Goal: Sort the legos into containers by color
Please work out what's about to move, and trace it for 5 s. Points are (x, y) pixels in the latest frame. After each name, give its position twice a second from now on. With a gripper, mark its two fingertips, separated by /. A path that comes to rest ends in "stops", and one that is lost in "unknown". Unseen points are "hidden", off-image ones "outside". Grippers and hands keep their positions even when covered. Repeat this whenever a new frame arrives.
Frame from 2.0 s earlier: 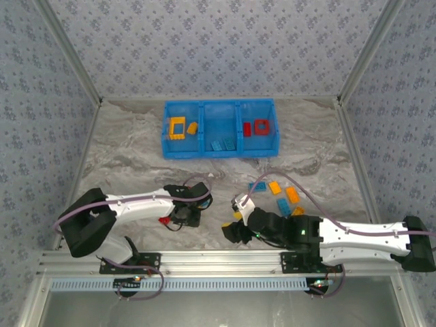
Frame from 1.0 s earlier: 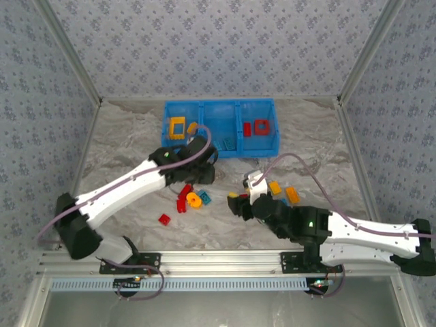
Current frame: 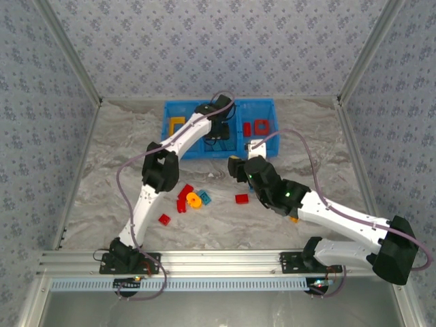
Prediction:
blue sloped brick: (204, 198) (204, 198) (204, 198) (205, 192) (206, 187) (207, 183) hidden hidden hidden hidden (215, 134)
robot's left gripper: (213, 137)/(223, 136) (213, 129)/(226, 128) (175, 155)/(191, 153) (159, 198)/(172, 193) (160, 200)/(173, 195) (168, 197)/(181, 193) (191, 169)/(207, 168) (193, 169)/(210, 169) (200, 167)/(218, 168) (185, 190)/(203, 184) (189, 205)/(203, 191)
robot's right gripper: (233, 157)/(248, 156) (226, 167)/(240, 163) (211, 214)/(223, 204) (206, 209)/(217, 200) (201, 199)/(207, 194) (212, 180)/(218, 176) (216, 138)/(222, 137) (215, 137)/(221, 136) (210, 136)/(220, 136) (212, 138)/(224, 135) (224, 213)/(235, 201)

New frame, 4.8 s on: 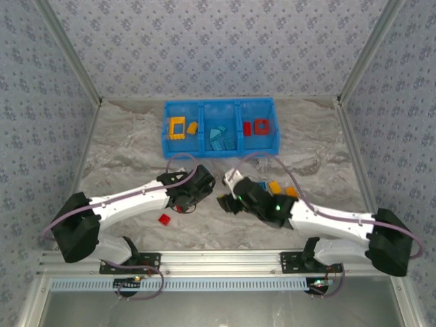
round yellow piece: hidden hidden hidden hidden (193, 198) (193, 198) (188, 179) (184, 160) (180, 145) stops
small red studded brick: (181, 206) (180, 205) (176, 206) (172, 207) stops
robot's left gripper: (189, 201)/(204, 189) (189, 203)/(201, 189) (189, 201)/(198, 189) (182, 205)/(195, 189) (186, 201)/(197, 187) (189, 199)/(196, 191) (179, 148)/(187, 142) (175, 146)/(184, 144) (171, 146)/(186, 145) (169, 130)/(187, 128) (147, 178)/(166, 174)
robot's right gripper: (220, 195)/(232, 187) (227, 215)/(238, 202) (225, 219)/(236, 206) (224, 219)/(235, 207) (221, 222)/(232, 209) (222, 221)/(233, 207) (217, 196)/(231, 184) (202, 179)/(217, 169) (202, 178)/(218, 168) (198, 187)/(215, 172) (189, 197)/(199, 177)

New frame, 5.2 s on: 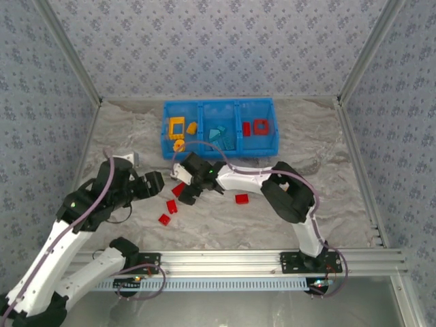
long red brick: (181, 189) (178, 184) (197, 169) (229, 149) (255, 132) hidden (247, 142) stops
robot's left gripper: (141, 184)/(160, 179) (137, 186)/(155, 181) (138, 187)/(156, 181) (184, 176)/(201, 177) (233, 168)/(251, 174) (245, 172)/(263, 179) (242, 171)/(261, 179) (235, 167)/(250, 177) (241, 176)/(251, 188) (251, 175)/(260, 190) (255, 184)/(260, 194)
robot's right gripper: (183, 196)/(193, 175) (177, 189)/(185, 173) (180, 187)/(184, 180) (211, 167)/(218, 161) (252, 136)/(260, 135) (247, 137)/(256, 137) (248, 133)/(260, 134) (266, 136)/(283, 135) (269, 193)/(287, 191) (272, 199)/(291, 198) (274, 198)/(292, 198)

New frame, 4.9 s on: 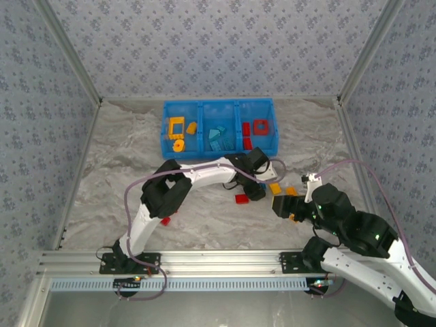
blue rectangular brick: (257, 187) hidden hidden (225, 127) stops
robot's left gripper: (254, 183)/(260, 195) (247, 182)/(250, 188) (218, 129)/(224, 131) (222, 121)/(228, 121) (221, 127)/(232, 124) (203, 122)/(215, 120) (136, 178)/(150, 174) (125, 202)/(139, 198) (128, 201)/(141, 196) (135, 201)/(149, 197) (189, 178)/(201, 178)
robot's right gripper: (274, 198)/(292, 198) (272, 198)/(291, 196) (240, 180)/(260, 173) (222, 155)/(244, 147) (213, 152)/(235, 144) (212, 161)/(231, 151) (168, 202)/(186, 192) (163, 206)/(181, 199) (169, 205)/(180, 201) (175, 203)/(182, 200) (231, 154)/(238, 154)

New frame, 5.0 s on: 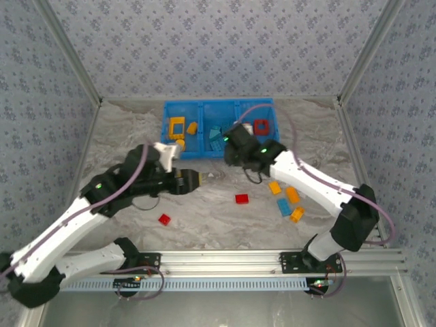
small yellow brick: (275, 187) (275, 187) (275, 187) (275, 187) (275, 187) (275, 187) (275, 187) (268, 189) (263, 190) stops
robot's left gripper: (187, 178)/(200, 178) (221, 167)/(236, 171) (225, 167)/(240, 171) (234, 174)/(248, 177) (257, 183)/(272, 180) (265, 188)/(280, 182) (266, 190)/(278, 184) (262, 189)/(269, 185) (253, 192)/(265, 186) (253, 192)/(265, 186) (258, 189)/(272, 182)
robot's right gripper: (229, 155)/(237, 155) (257, 142)/(263, 142) (253, 136)/(266, 137) (265, 132)/(280, 134) (286, 182)/(302, 181) (286, 190)/(301, 189) stops

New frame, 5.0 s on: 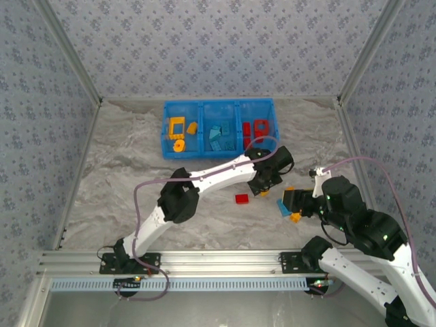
small yellow brick: (263, 191) (263, 191) (263, 191) (239, 177) (215, 163) (196, 152) (187, 146) (191, 145) stops
robot's left gripper: (258, 189)/(272, 182) (257, 193)/(268, 187) (256, 193)/(265, 188) (253, 190)/(259, 187) (196, 155)/(203, 151) (178, 143)/(184, 141) (180, 145)/(189, 142) (174, 139)/(187, 136) (136, 169)/(153, 164) (122, 203)/(139, 197) (118, 200)/(136, 195)
robot's right gripper: (284, 192)/(300, 192) (284, 193)/(300, 192) (284, 193)/(300, 192) (282, 193)/(297, 192) (244, 192)/(258, 184) (198, 185)/(212, 173) (196, 180)/(211, 169) (204, 181)/(219, 170) (176, 229)/(185, 210) (157, 229)/(167, 210) (161, 224)/(166, 217)

